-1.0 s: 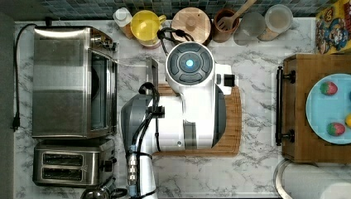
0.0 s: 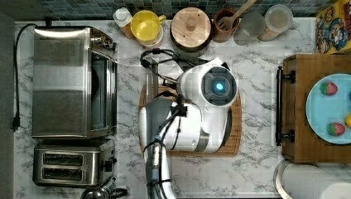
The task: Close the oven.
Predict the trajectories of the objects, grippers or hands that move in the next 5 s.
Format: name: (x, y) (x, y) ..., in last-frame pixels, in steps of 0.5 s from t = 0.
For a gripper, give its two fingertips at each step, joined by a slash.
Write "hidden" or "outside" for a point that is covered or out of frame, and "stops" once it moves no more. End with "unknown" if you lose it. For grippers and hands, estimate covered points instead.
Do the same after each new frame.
robot gripper: (193, 96)/(196, 93) (182, 97)/(184, 97) (172, 99)/(172, 101) (162, 100)/(162, 104) (159, 98)/(159, 102) (156, 97)/(156, 100) (153, 97)/(153, 101) (150, 100)/(150, 103) (148, 99)/(148, 103) (145, 99)/(145, 102) (141, 97)/(141, 101)

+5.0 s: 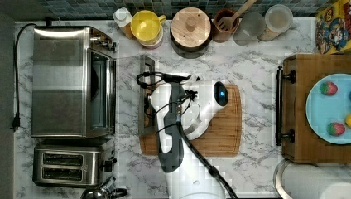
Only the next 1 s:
glass oven door with metal handle: (135, 96) (129, 95) (115, 94)
robot gripper: (141, 97)/(141, 101) (132, 93)/(132, 97) (118, 88)/(120, 91)

